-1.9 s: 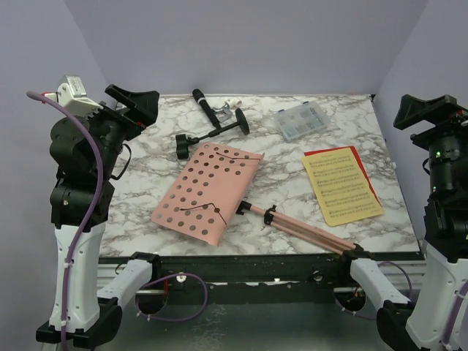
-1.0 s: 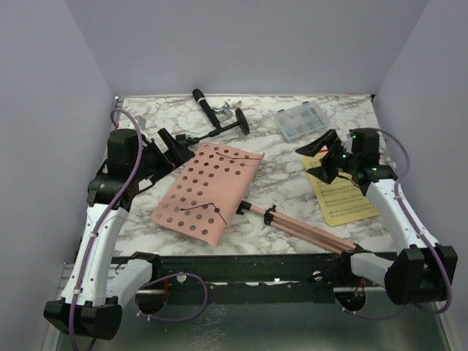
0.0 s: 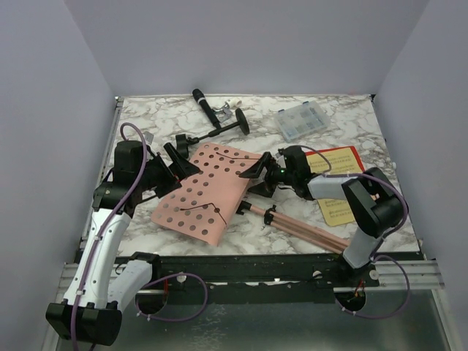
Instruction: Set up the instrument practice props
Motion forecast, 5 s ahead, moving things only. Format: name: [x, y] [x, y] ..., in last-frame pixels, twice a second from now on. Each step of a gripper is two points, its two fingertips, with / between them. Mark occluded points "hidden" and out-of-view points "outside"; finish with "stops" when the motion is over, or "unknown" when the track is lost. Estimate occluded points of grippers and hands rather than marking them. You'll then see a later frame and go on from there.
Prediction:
pink perforated music stand: [230, 199] [229, 199] [229, 197] [221, 174] [214, 149] [217, 138] [219, 124] [218, 124] [218, 119] [216, 116] [222, 114]
robot's left gripper: [181, 182]/[199, 168] [183, 186]/[200, 171] [176, 162]/[195, 149] [130, 145]/[156, 130] [79, 172]/[106, 151] [94, 188]/[117, 165] [190, 177]/[204, 175] [215, 169]/[223, 178] [242, 151]/[248, 163] [259, 145]/[263, 152] [267, 143]/[269, 146]
robot's right gripper: [240, 176]/[248, 190] [233, 178]/[238, 188] [236, 182]/[238, 189] [229, 142]/[229, 149] [232, 128]/[229, 135] [246, 113]/[241, 120] [251, 103]/[245, 111] [252, 102]/[246, 110] [255, 100]/[248, 108] [257, 99]/[250, 106] [265, 105]/[258, 111]

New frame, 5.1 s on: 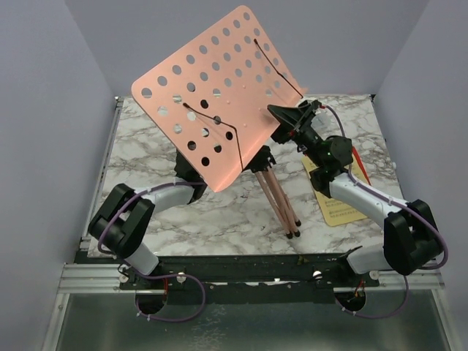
pink perforated music stand: [223, 113] [203, 99] [200, 99] [197, 99] [200, 99] [204, 102] [208, 108] [209, 112] [233, 120] [245, 133] [240, 120]
robot's left gripper: [268, 145]/[269, 149] [242, 129]/[244, 133] [238, 132]/[241, 136] [237, 133]/[239, 137] [238, 134]/[240, 138] [241, 138]/[243, 142] [246, 144]/[248, 149] [247, 147]/[248, 152] [252, 156]/[253, 162] [252, 162]/[252, 168] [251, 153]/[252, 159]
robot's right gripper: [268, 107]/[260, 113] [286, 130]/[269, 141] [271, 161]/[286, 154] [262, 178]/[272, 164] [245, 184]/[252, 168] [246, 187]/[253, 169] [247, 187]/[253, 171] [248, 186]/[252, 175] [233, 194]/[235, 180] [228, 188]/[230, 178] [239, 175]/[250, 163]

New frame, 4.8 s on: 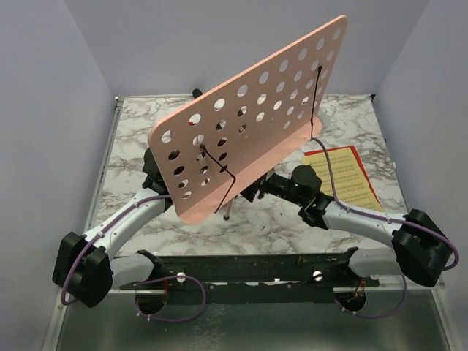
pink perforated music stand: [248, 127] [227, 109] [232, 110] [225, 113] [208, 105] [205, 99] [205, 97] [206, 95] [204, 95] [211, 90] [207, 84]
robot's left gripper: [252, 154]/[253, 160] [241, 145]/[242, 150] [237, 142]/[238, 147] [232, 136]/[233, 142] [234, 119]/[235, 124] [235, 115]/[236, 121] [231, 105]/[232, 111] [199, 116]/[213, 126] [188, 196]/[195, 183] [196, 175]/[207, 162] [191, 181]/[206, 169]
robot's right gripper: [232, 182]/[239, 170] [241, 174]/[252, 160] [215, 190]/[223, 180] [213, 174]/[216, 172] [235, 184]/[238, 182] [237, 184]/[240, 182] [231, 181]/[234, 180] [229, 180]/[232, 178] [227, 180]/[230, 179] [223, 180]/[227, 180] [215, 175]/[220, 176]

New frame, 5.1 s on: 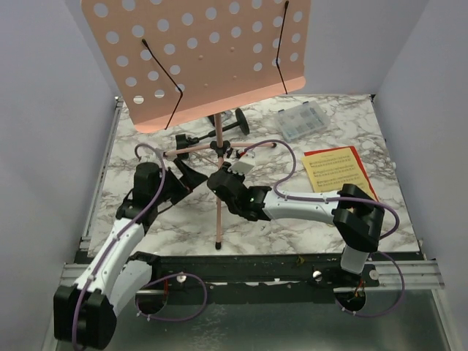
pink perforated music stand: [205, 83] [210, 83] [216, 83] [218, 83] [218, 83] [217, 83] [217, 83] [215, 83] [213, 85] [213, 87] [212, 89]
robot's left gripper: [192, 188]/[207, 176] [215, 210]/[226, 208] [218, 210]/[224, 209] [223, 209]/[227, 209] stops
robot's right gripper: [215, 175]/[220, 177] [214, 177]/[220, 179] [218, 178]/[224, 181] [223, 182]/[238, 184] [255, 175]/[268, 162] [242, 171]/[250, 151] [238, 156]/[240, 142] [234, 157]/[233, 149] [231, 157]/[232, 151] [230, 153]/[231, 153] [232, 157]/[232, 157]

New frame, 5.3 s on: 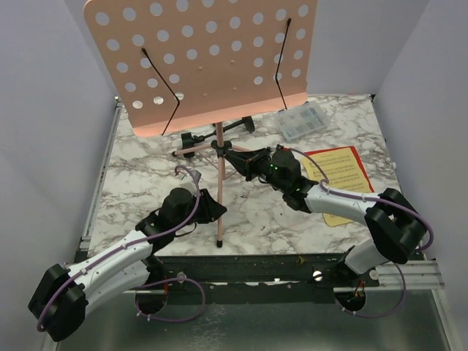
robot's left gripper: [222, 209]/[226, 208] [218, 195]/[231, 194] [221, 170]/[229, 169] [226, 171]/[229, 172] [226, 171]/[229, 172] [227, 172]/[229, 172] [227, 171]/[229, 172] [228, 171]/[230, 172] [231, 175]/[233, 175] [228, 171]/[230, 171] [227, 170]/[229, 171]
robot's right gripper: [226, 156]/[225, 157] [224, 155]/[224, 156] [227, 154]/[227, 155] [235, 153]/[234, 162] [245, 188]/[263, 170] [228, 165]/[235, 146] [226, 159]/[228, 152] [232, 149]/[232, 148] [235, 153]/[235, 154] [232, 139]/[224, 155] [247, 153]/[261, 154]

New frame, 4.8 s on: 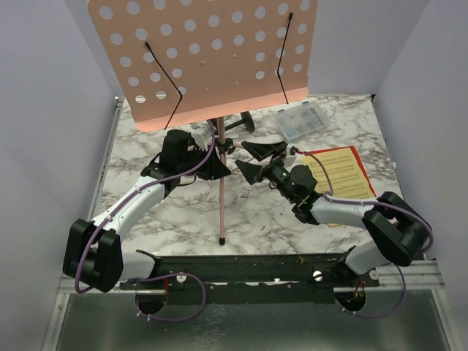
robot's right gripper: [243, 142]/[237, 160] [250, 176]/[264, 154] [236, 162]/[237, 144] [228, 155]/[228, 150] [231, 148]/[231, 147] [229, 149]/[229, 150] [231, 138]/[230, 156] [281, 147]/[307, 150] [346, 134]/[370, 147] [389, 175]/[391, 200] [381, 205]/[377, 224]

